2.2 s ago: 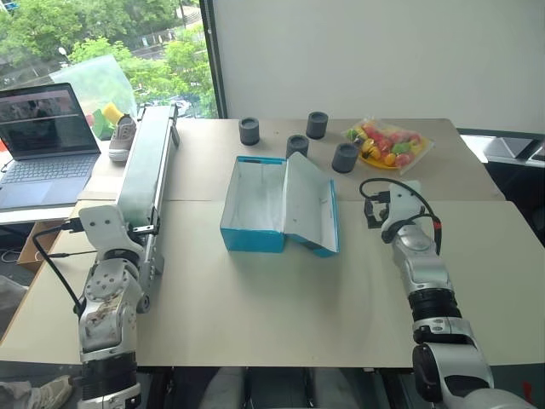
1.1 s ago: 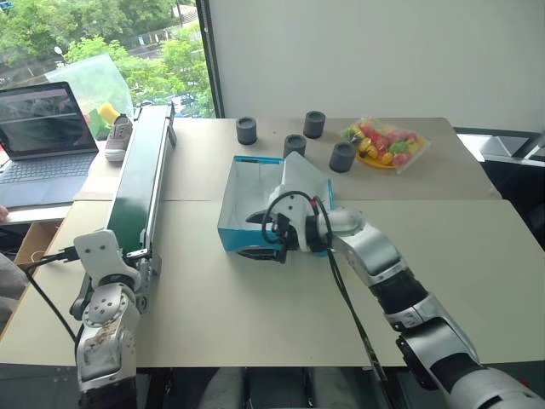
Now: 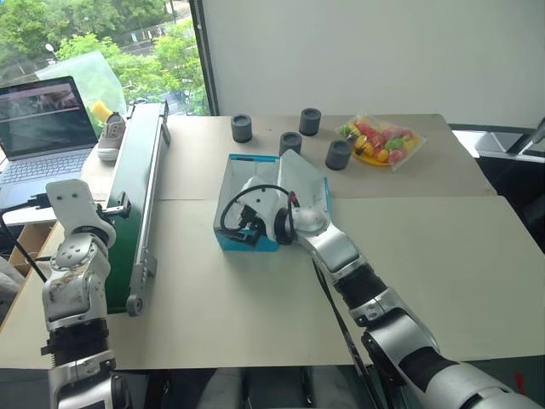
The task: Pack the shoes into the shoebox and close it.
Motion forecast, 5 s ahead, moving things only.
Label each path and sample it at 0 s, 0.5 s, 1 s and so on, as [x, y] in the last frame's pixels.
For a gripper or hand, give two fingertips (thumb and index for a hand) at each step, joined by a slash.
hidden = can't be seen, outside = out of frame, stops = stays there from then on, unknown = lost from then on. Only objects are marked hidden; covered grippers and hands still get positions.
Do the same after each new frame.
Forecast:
grey sneaker with white sole: hidden [99, 89] [141, 114] [138, 136] [133, 160] [126, 187] [160, 181] [194, 175] [223, 169] [234, 165] [255, 173]
left gripper: [73, 198]/[124, 193] [80, 202]/[132, 196] [82, 208]/[134, 202] [85, 213]/[136, 207] [89, 218]/[139, 214] [91, 230]/[138, 227] [128, 218]/[170, 216] [165, 207]/[202, 206] [197, 196]/[230, 197] [212, 190]/[244, 192] [230, 193]/[261, 200]
right gripper: [217, 231]/[241, 209] [222, 227]/[246, 205] [236, 225]/[258, 202] [238, 233]/[255, 206] [236, 243]/[249, 210] [234, 241]/[248, 209] [234, 224]/[248, 207] [234, 206]/[249, 206] [235, 188]/[250, 203] [244, 168]/[253, 193] [245, 153]/[255, 180]
human hand: outside [91, 85]/[92, 74] [81, 117]/[89, 106] outside outside outside outside outside outside outside outside

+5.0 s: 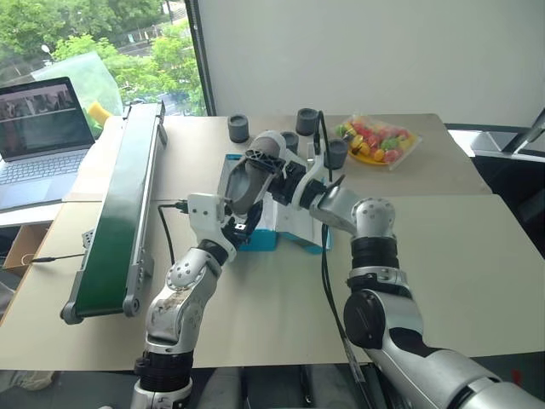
grey sneaker with white sole: [255, 173] [255, 160] [261, 139] [260, 171] [259, 189] [257, 201] [258, 207] stops
grey sneaker with white sole: hidden hidden hidden hidden hidden hidden hidden hidden hidden [143, 125] [139, 147]
left gripper: [230, 193]/[261, 200] [228, 193]/[261, 202] [230, 199]/[266, 212] [228, 221]/[255, 250] [216, 232]/[241, 263] [211, 235]/[237, 264] [211, 228]/[238, 258] [176, 225]/[210, 247] [119, 227]/[163, 237] [61, 230]/[117, 226] [79, 230]/[131, 227]
right gripper: [245, 153]/[255, 180] [248, 155]/[255, 167] [255, 136]/[260, 147] [257, 157]/[259, 169] [256, 174]/[258, 186] [247, 183]/[251, 193] [233, 167]/[239, 174] [233, 174]/[244, 173] [244, 205]/[258, 192] [255, 236]/[272, 211] [253, 233]/[272, 210]

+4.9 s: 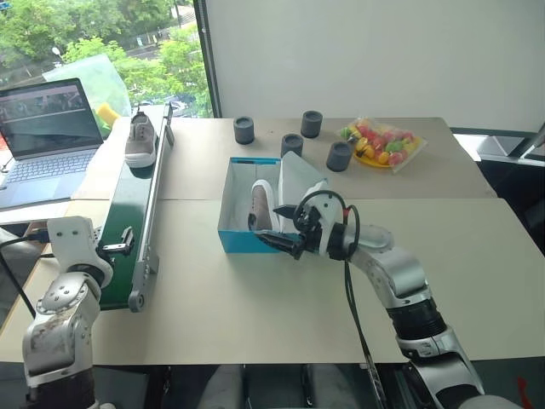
grey sneaker with white sole: [141, 141] [134, 167] [126, 196] [121, 210] [137, 178] [232, 161] [237, 158] [238, 154] [254, 143] [256, 152] [242, 174]
left gripper: [77, 230]/[130, 227] [83, 232]/[133, 230] [92, 239]/[140, 238] [97, 233]/[139, 232] [115, 210]/[157, 210] [208, 195]/[243, 199] [215, 190]/[249, 194] [215, 187]/[252, 191] [227, 191]/[265, 203] [225, 202]/[259, 222] [209, 213]/[237, 241]
right gripper: [254, 233]/[272, 210] [250, 233]/[269, 209] [248, 230]/[267, 207] [247, 218]/[268, 197] [245, 191]/[263, 187] [244, 165]/[251, 191] [247, 161]/[253, 176] [250, 159]/[254, 171] [265, 151]/[268, 161] [265, 152]/[268, 164] [249, 161]/[251, 177]

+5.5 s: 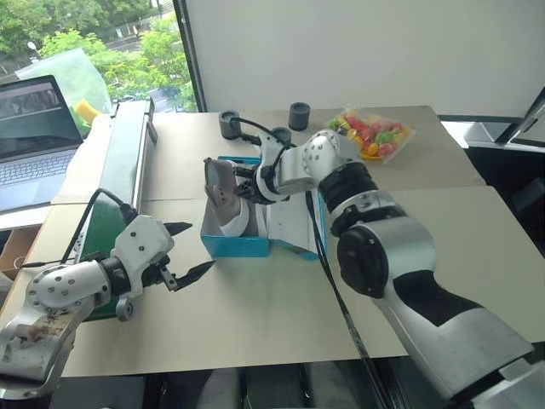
grey sneaker with white sole: [227, 197] [228, 199] [229, 204] [231, 207] [233, 205] [231, 206] [234, 206] [229, 206] [210, 207] hidden hidden
blue shoebox with hinged lid: [263, 208] [264, 208] [265, 209] [267, 209] [268, 209] [268, 208] [277, 205] [268, 199] [221, 188] [216, 199] [217, 200]
left gripper: [192, 225]/[215, 261] [192, 222]/[216, 259] [192, 219]/[216, 255] [197, 217]/[219, 254] [197, 214]/[220, 251] [197, 209]/[220, 246] [199, 206]/[221, 242] [200, 203]/[222, 240] [195, 206]/[219, 243] [171, 210]/[200, 245] [140, 216]/[181, 245]
right gripper: [232, 170]/[234, 190] [234, 178]/[234, 195] [235, 190]/[234, 201] [245, 178]/[247, 184] [285, 224]/[290, 223] [303, 271]/[308, 268] [319, 243]/[324, 240] [318, 207]/[326, 205] [246, 157]/[251, 155] [199, 189]/[206, 185] [188, 212]/[194, 207]

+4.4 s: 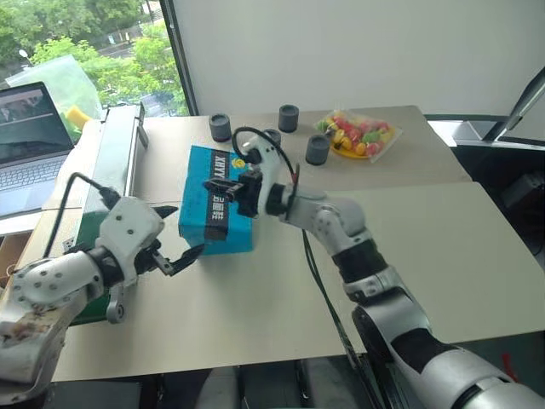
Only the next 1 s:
left gripper: [179, 208]/[205, 245] [139, 216]/[180, 245] [146, 212]/[186, 241]
right gripper: [203, 184]/[209, 180] [185, 210]/[192, 205] [199, 223]/[204, 215]

